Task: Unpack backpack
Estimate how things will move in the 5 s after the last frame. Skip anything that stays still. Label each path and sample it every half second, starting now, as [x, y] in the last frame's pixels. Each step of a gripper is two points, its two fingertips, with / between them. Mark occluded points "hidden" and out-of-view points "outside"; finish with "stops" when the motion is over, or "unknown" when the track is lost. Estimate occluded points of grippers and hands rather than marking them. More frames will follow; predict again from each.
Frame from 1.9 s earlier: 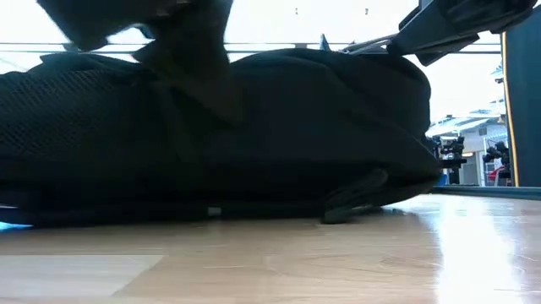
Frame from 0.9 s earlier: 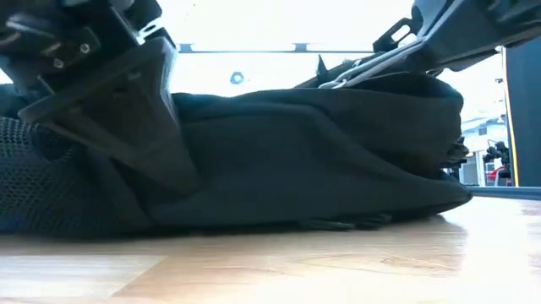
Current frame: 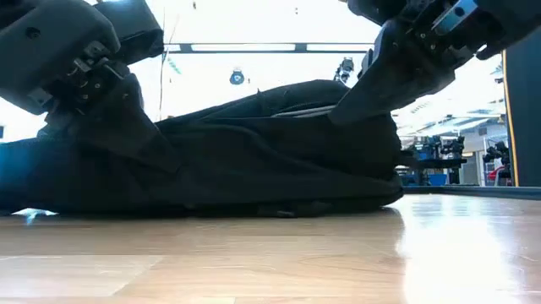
black backpack: [194, 160] [190, 162] [190, 161] [197, 159] [214, 155] [231, 151] [270, 146] [342, 139] [330, 142] [317, 145] [295, 150]
robot's left gripper: [153, 187]/[153, 187] [132, 200]/[132, 200] [124, 197]/[124, 197] [145, 198]/[145, 198] [123, 212]/[123, 212] [107, 214]/[107, 214] [154, 195]/[150, 199] [173, 146]/[174, 157] [228, 4]/outside [289, 59]/[303, 53] [217, 117]/[223, 128]
robot's right gripper: [350, 126]/[350, 126] outside/[383, 13] [349, 114]/[348, 112] [391, 153]/[391, 153] [356, 100]/[356, 100] [336, 170]/[336, 170] [389, 185]/[389, 185] [399, 176]/[399, 176] [279, 111]/[279, 111] [368, 111]/[368, 111] [423, 173]/[422, 172]

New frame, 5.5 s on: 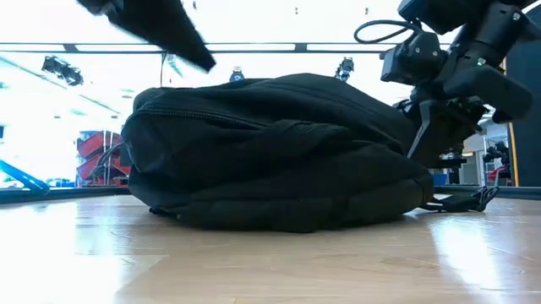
black backpack: [272, 155] [270, 155] [264, 156] [252, 159] [227, 135] [199, 123] [173, 125] [152, 127] [146, 136] [144, 147] [145, 148]
robot's left gripper: [206, 71]/[214, 76] [312, 32]/[330, 26] [329, 91]/[342, 89] [280, 148]/[280, 149] [254, 16]/[254, 16] outside [182, 22]/[182, 22] [163, 70]/[163, 70] [161, 101]/[161, 101] [161, 132]/[161, 132] [168, 135]/[168, 135]
robot's right gripper: [403, 168]/[392, 166] [372, 125]/[360, 128] [374, 132]/[360, 132] [383, 141]/[367, 136] [380, 148]/[363, 135] [365, 138]/[350, 130] [377, 144]/[364, 141] [349, 195]/[340, 188] [318, 156]/[317, 158] [313, 155]/[308, 150] [318, 160]/[313, 159]

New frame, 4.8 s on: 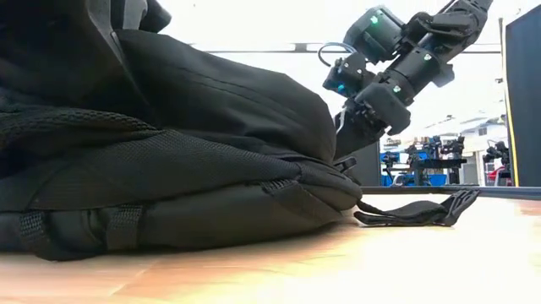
black backpack: [144, 147] [148, 149] [146, 149] [145, 151] [144, 165] [144, 169] [150, 169] [166, 172] [169, 168] [166, 163] [164, 160]
robot's left gripper: [160, 135]/[160, 135] [181, 135]/[181, 135] [180, 136]/[180, 136] [182, 134]/[182, 134] [180, 152]/[180, 152] [182, 168]/[182, 168] [181, 170]/[181, 170] [146, 169]/[146, 169] [151, 161]/[151, 161] [155, 143]/[155, 143] [159, 142]/[159, 142]
robot's right gripper: [316, 159]/[313, 159] [311, 180]/[305, 176] [289, 159]/[286, 155] [293, 190]/[289, 184] [297, 159]/[291, 161] [313, 180]/[303, 179] [315, 193]/[314, 193] [344, 166]/[344, 166] [399, 143]/[398, 143] [364, 159]/[355, 156] [345, 175]/[328, 165]

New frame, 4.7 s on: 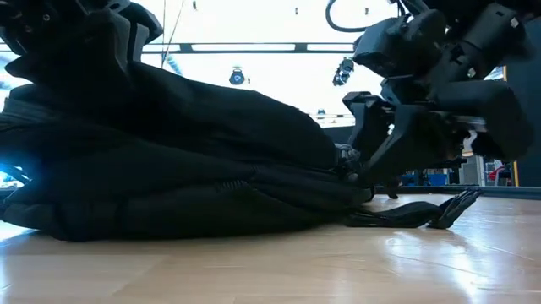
robot's right gripper: [355, 179]/[338, 170] [345, 174]/[329, 166] [354, 168]/[334, 164] [354, 183]/[339, 175] [359, 155]/[347, 155] [340, 129]/[332, 127] [393, 142]/[380, 142] [353, 141]/[337, 140] [377, 141]/[355, 140] [346, 168]/[337, 165] [335, 190]/[330, 184]

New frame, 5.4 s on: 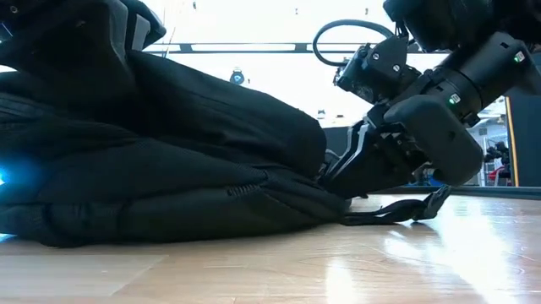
black backpack: [152, 157] [156, 155] [174, 146] [176, 140] [176, 140] [175, 140] [175, 140] [174, 140] [173, 143] [162, 142] [144, 137]
robot's left gripper: [161, 140]/[161, 140] [158, 142]/[158, 142] [180, 106]/[179, 106] [189, 85]/[183, 88] [190, 84]/[184, 87] [191, 84]/[185, 87] [191, 84]/[186, 86] [192, 83]/[187, 85] [192, 76]/[186, 71] outside [373, 57]/[403, 48]
robot's right gripper: [320, 202]/[318, 197] [346, 193]/[346, 193] [400, 173]/[400, 173] [420, 187]/[420, 187] [389, 177]/[364, 152] [375, 174]/[353, 151] [366, 192]/[347, 172] [356, 179]/[351, 174] [357, 173]/[357, 172] [365, 148]/[365, 148] [388, 52]/[388, 52]

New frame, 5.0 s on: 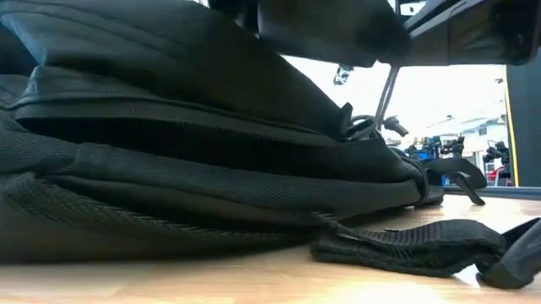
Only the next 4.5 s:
black backpack: [144, 137] [144, 137] [144, 137] [144, 133] [144, 137] [146, 128] [156, 113] [184, 116] [244, 137] [241, 130]
robot's left gripper: [373, 57]/[403, 48] [382, 90]/[412, 88] [390, 90]/[401, 90] [399, 83]/[399, 83] [398, 84]/[398, 84] [415, 56]/[415, 56] outside outside outside outside
robot's right gripper: [388, 52]/[388, 52] [392, 49]/[392, 49] [385, 49]/[385, 49] [379, 40]/[372, 40] [445, 25]/[404, 19] [414, 160]/[375, 127] [364, 144]/[351, 130] [360, 130]/[360, 130] [391, 145]/[391, 145] [362, 114]/[362, 114]

